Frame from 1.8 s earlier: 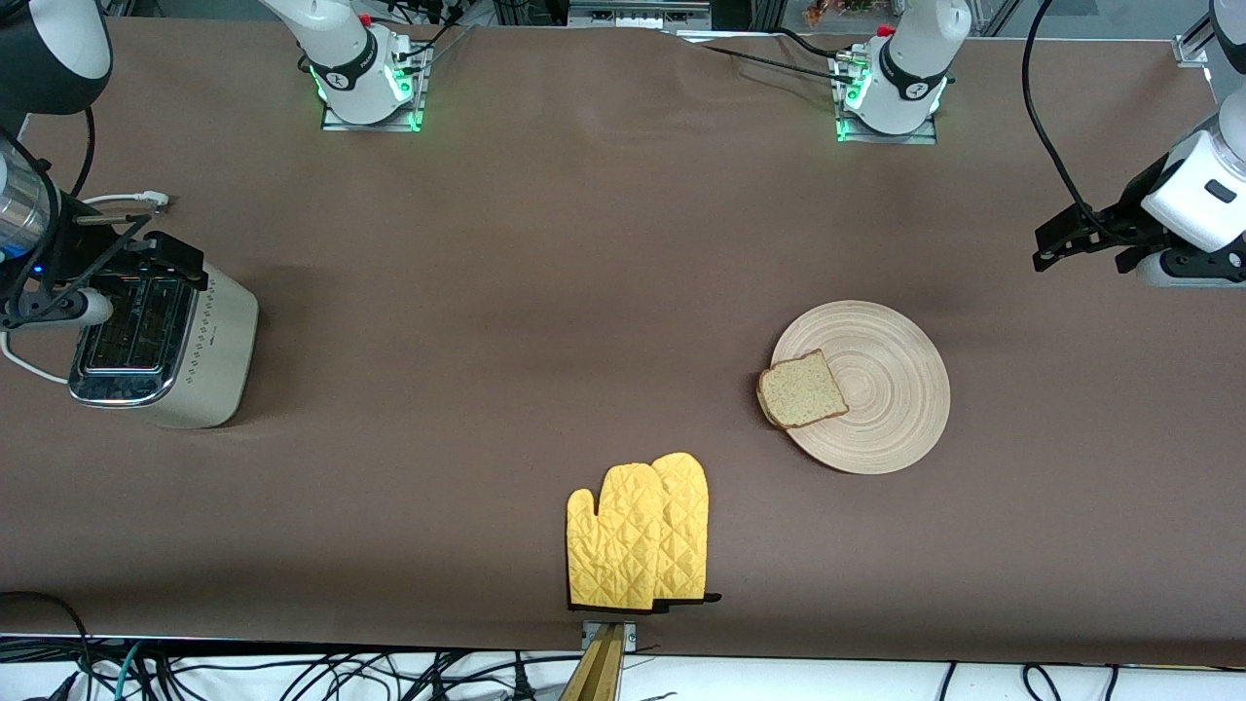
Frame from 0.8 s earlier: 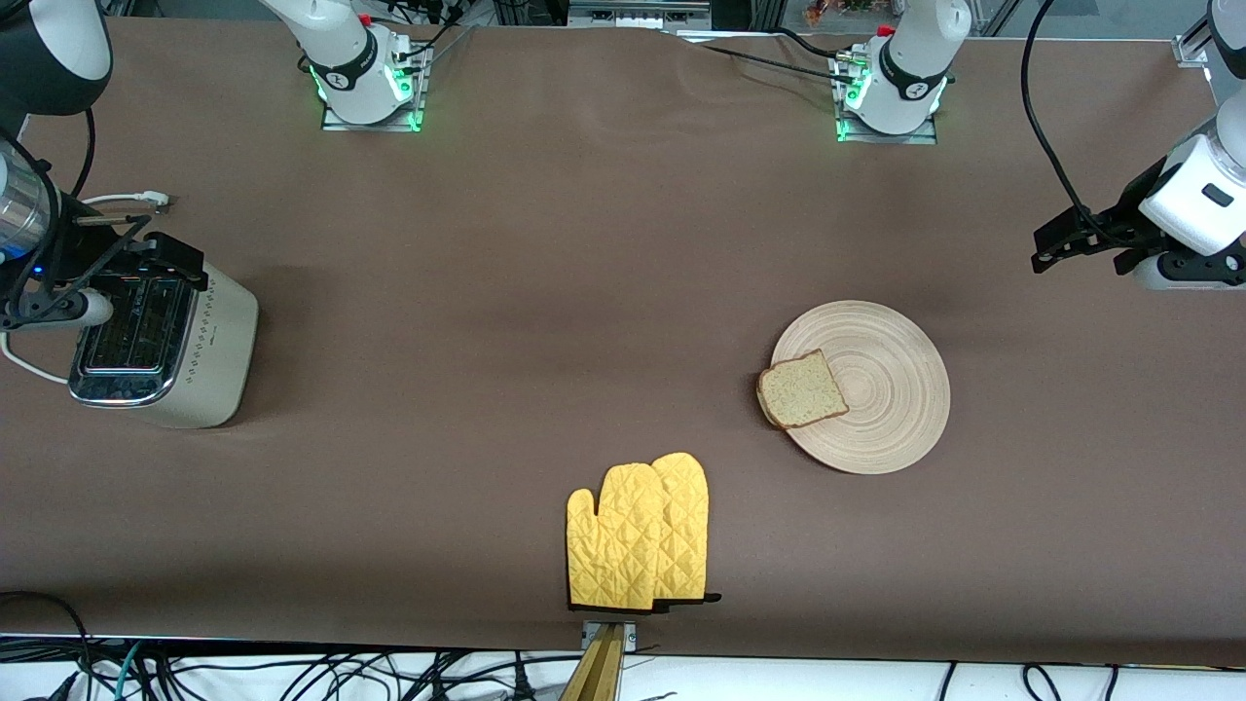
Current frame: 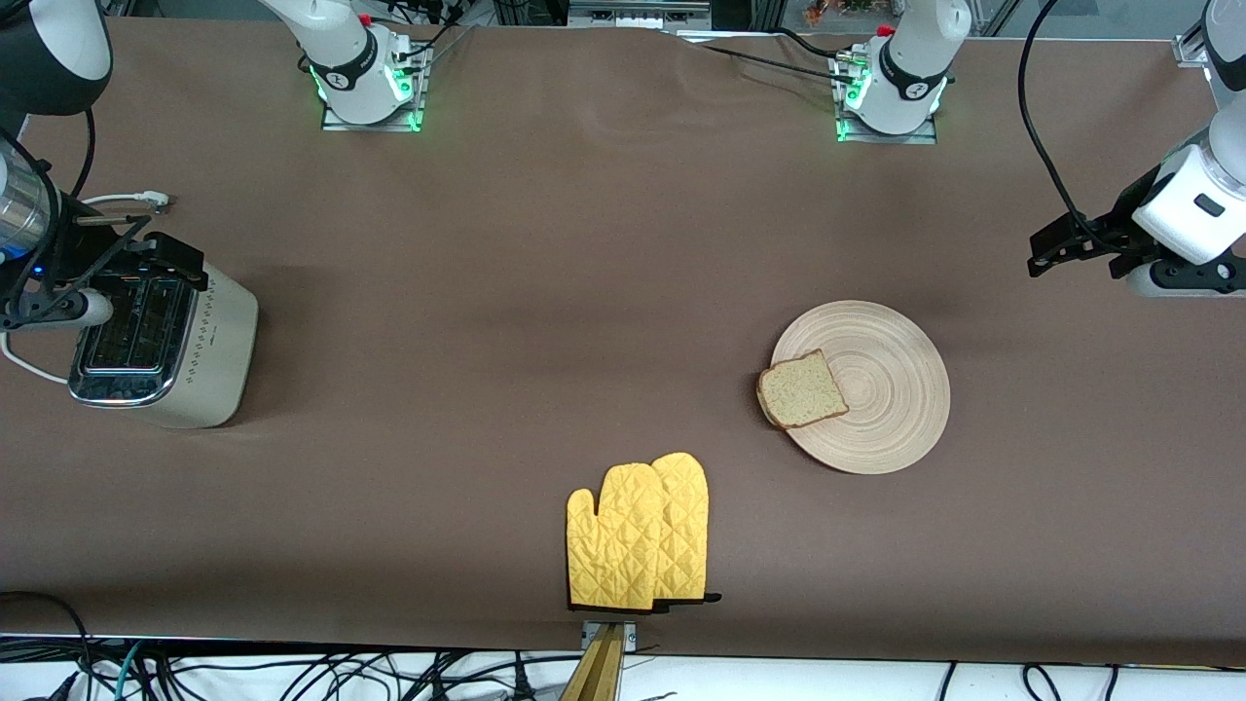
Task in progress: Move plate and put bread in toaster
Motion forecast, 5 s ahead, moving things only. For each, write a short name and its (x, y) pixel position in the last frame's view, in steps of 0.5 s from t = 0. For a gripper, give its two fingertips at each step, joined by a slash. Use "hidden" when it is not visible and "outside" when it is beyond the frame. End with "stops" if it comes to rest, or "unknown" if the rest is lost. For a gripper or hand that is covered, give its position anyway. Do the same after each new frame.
round wooden plate: (859, 386) (859, 386) (859, 386) (859, 386) (859, 386) (858, 385) (857, 382) (815, 370) (751, 360) (666, 355) (625, 351)
slice of bread: (802, 389) (802, 389) (802, 389) (802, 389) (802, 389) (801, 388) (799, 386) (754, 370) (690, 360) (607, 358) (566, 356)
robot's left gripper: (1034, 268)/(1108, 269) (1022, 273)/(1095, 278) (986, 299)/(1041, 304) (996, 339)/(1019, 349) (957, 380)/(969, 392) (926, 390)/(932, 399) (914, 387)/(915, 388) (897, 375)/(897, 377) (807, 374)/(807, 375) (730, 353)/(731, 355) (674, 347)/(677, 350)
robot's right gripper: (125, 290)/(201, 284) (124, 290)/(200, 284) (125, 290)/(201, 284) (125, 290)/(201, 285) (125, 290)/(201, 285) (125, 290)/(201, 285) (128, 291)/(204, 284) (127, 291)/(203, 285) (138, 297)/(212, 291) (161, 307)/(232, 301) (264, 331)/(321, 322)

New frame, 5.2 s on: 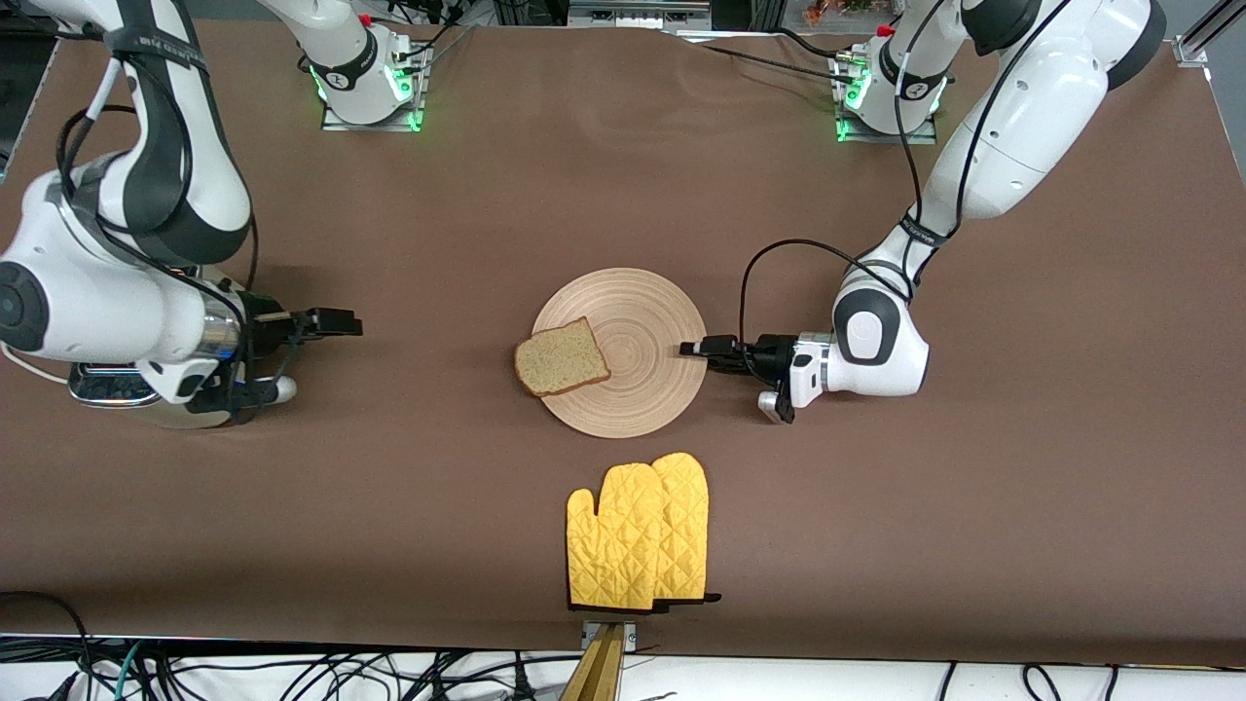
slice of bread: (561, 358) (563, 358) (563, 358) (563, 358) (563, 358) (573, 357) (583, 356) (561, 350) (437, 322) (252, 283) (120, 256)
robot's left gripper: (679, 348)/(687, 355) (715, 348)/(729, 364) (794, 351)/(817, 380) (860, 345)/(903, 376) (1010, 308)/(1083, 334) (1061, 278)/(1142, 287) stops
robot's right gripper: (302, 337)/(356, 328) (372, 350)/(417, 344) (447, 359)/(488, 356) (487, 371)/(526, 369) (503, 375)/(540, 373) (528, 372)/(548, 370) (545, 368)/(548, 368) (539, 368)/(541, 367) (404, 336)/(406, 336) (201, 295)/(204, 295) (66, 259)/(71, 259)

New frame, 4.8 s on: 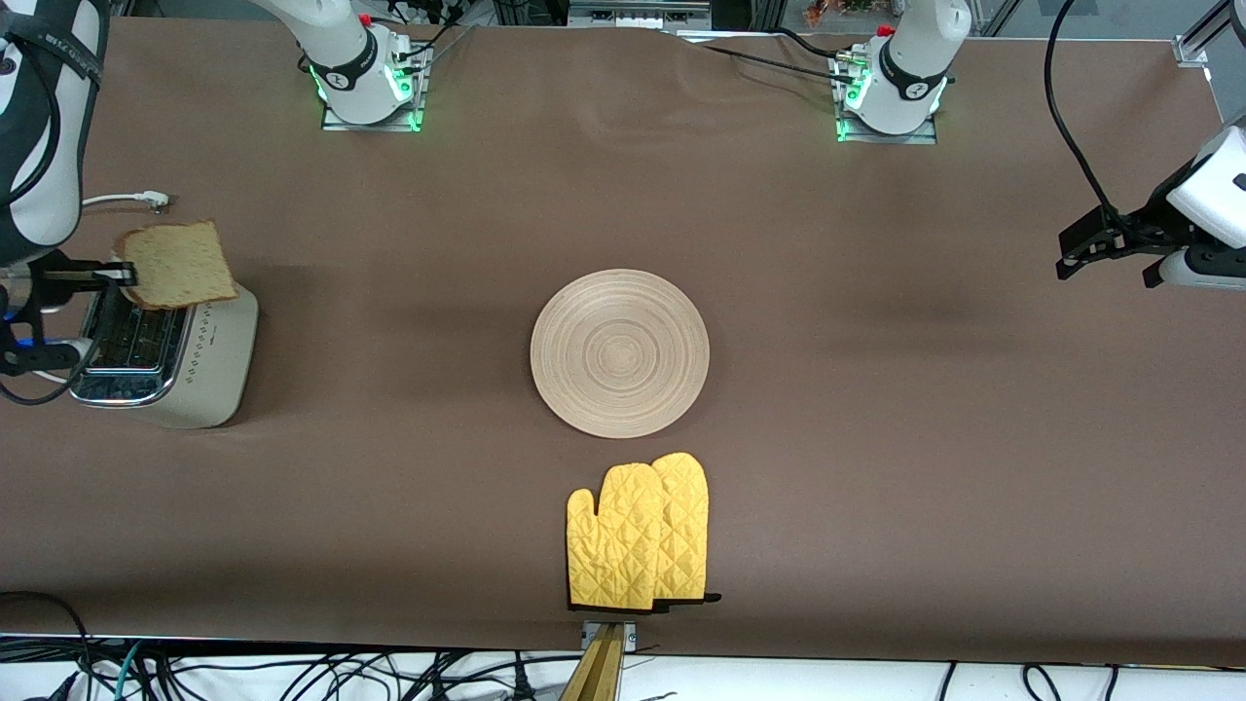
slice of bread: (177, 265) (66, 249) (42, 273) (47, 286) (51, 300) (57, 308) (62, 311) (64, 316) (61, 326) (73, 327) (80, 327)
robot's right gripper: (126, 275)/(130, 275) (7, 255)/(12, 256) outside outside (3, 314)/(8, 315) (6, 320)/(11, 320) (11, 329)/(16, 330) (2, 331)/(7, 332) (5, 333)/(9, 333) (25, 338)/(29, 339) (36, 345)/(40, 345)

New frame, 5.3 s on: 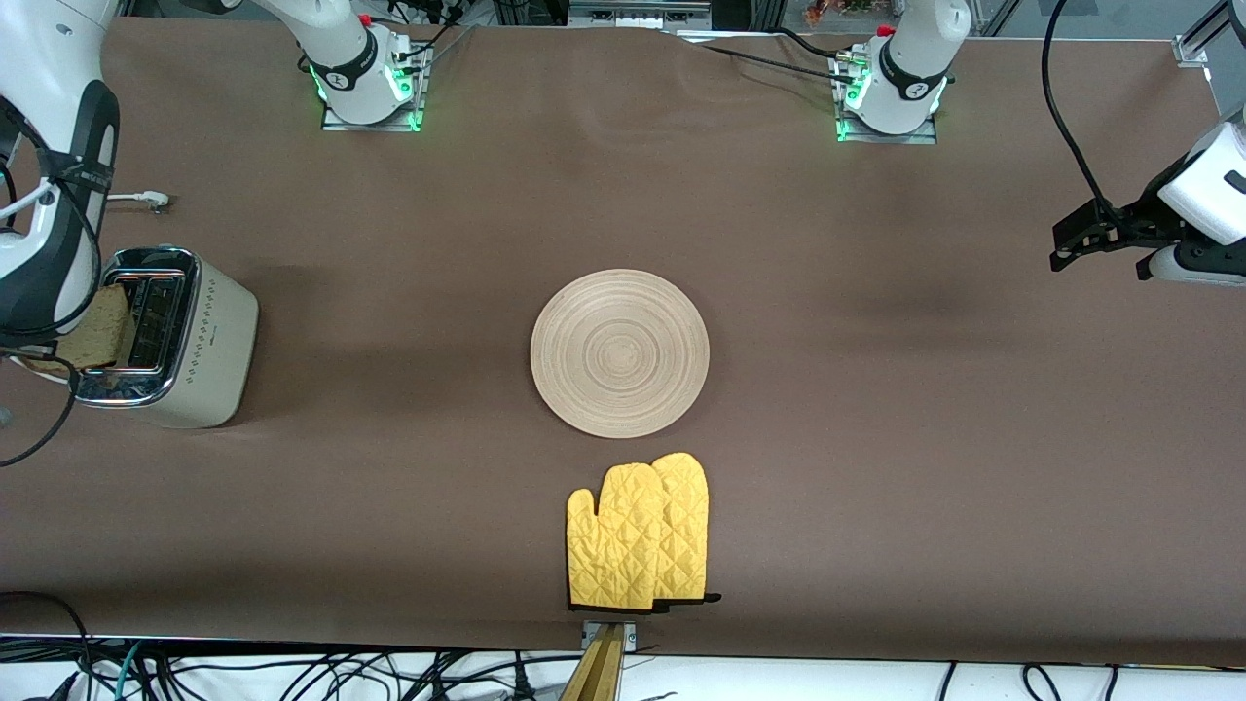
robot's right gripper: (24, 342)/(28, 343) outside (29, 348)/(33, 349) (26, 349)/(31, 350) (37, 357)/(42, 357) (38, 349)/(43, 350) (12, 336)/(17, 337) (4, 336)/(9, 337) (4, 339)/(9, 341) (16, 332)/(21, 333) (32, 330)/(37, 331)

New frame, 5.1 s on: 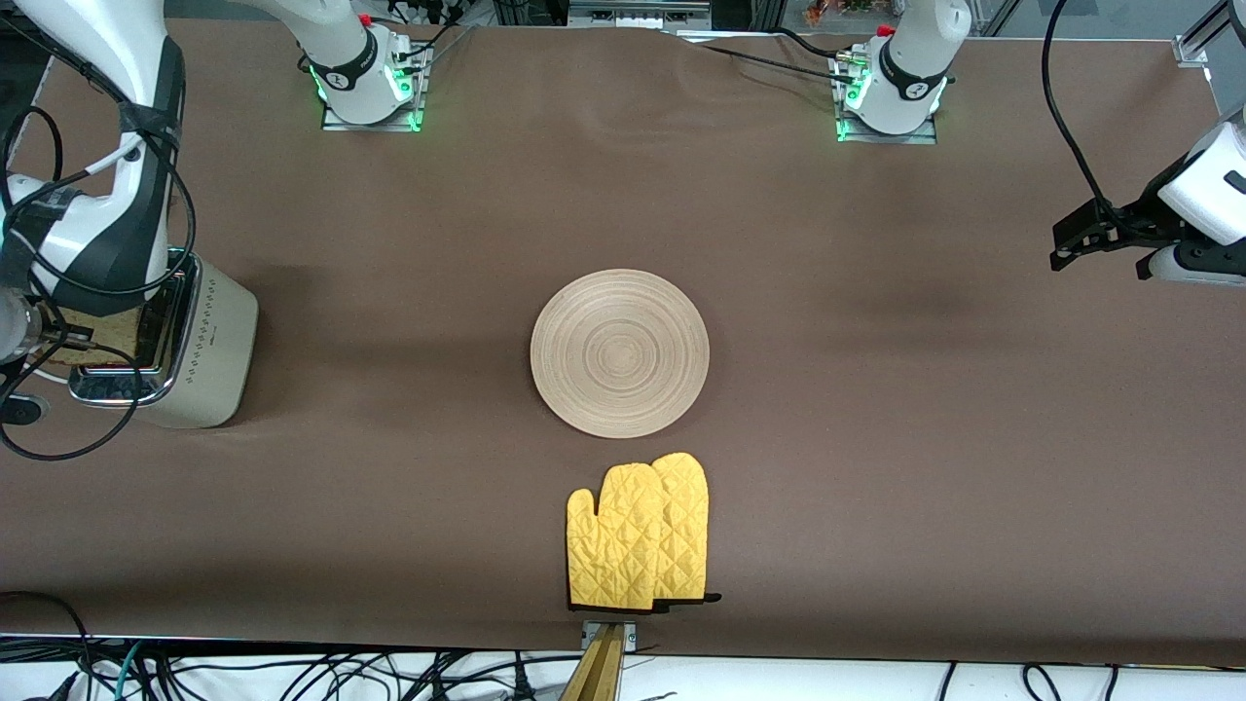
slice of bread: (93, 323) (97, 323) (100, 326) (108, 326) (116, 316) (121, 308) (120, 319) (120, 329) (127, 331) stops
robot's right gripper: (38, 327)/(43, 328) (43, 326)/(48, 327) (46, 332)/(51, 333) (56, 330)/(60, 331) (63, 315)/(67, 316) (68, 308)/(73, 308) (50, 322)/(54, 323) (75, 333)/(79, 334) (80, 343)/(84, 343) (76, 344)/(105, 349) (44, 349)/(126, 359)

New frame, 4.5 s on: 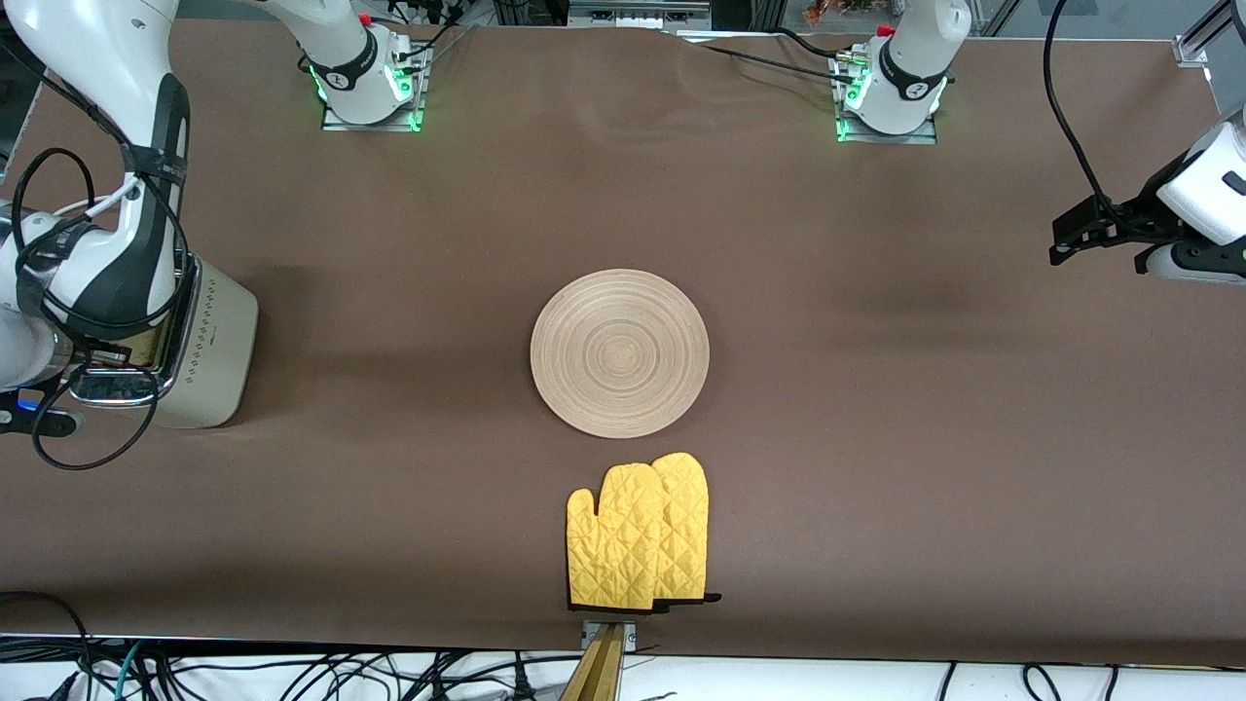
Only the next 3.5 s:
robot's right gripper: (75, 344)/(107, 350) (44, 350)/(127, 359) (81, 353)/(159, 359) (144, 362)/(218, 361) (180, 358)/(252, 343) (103, 331)/(180, 319) (116, 314)/(190, 305) (115, 313)/(188, 307)

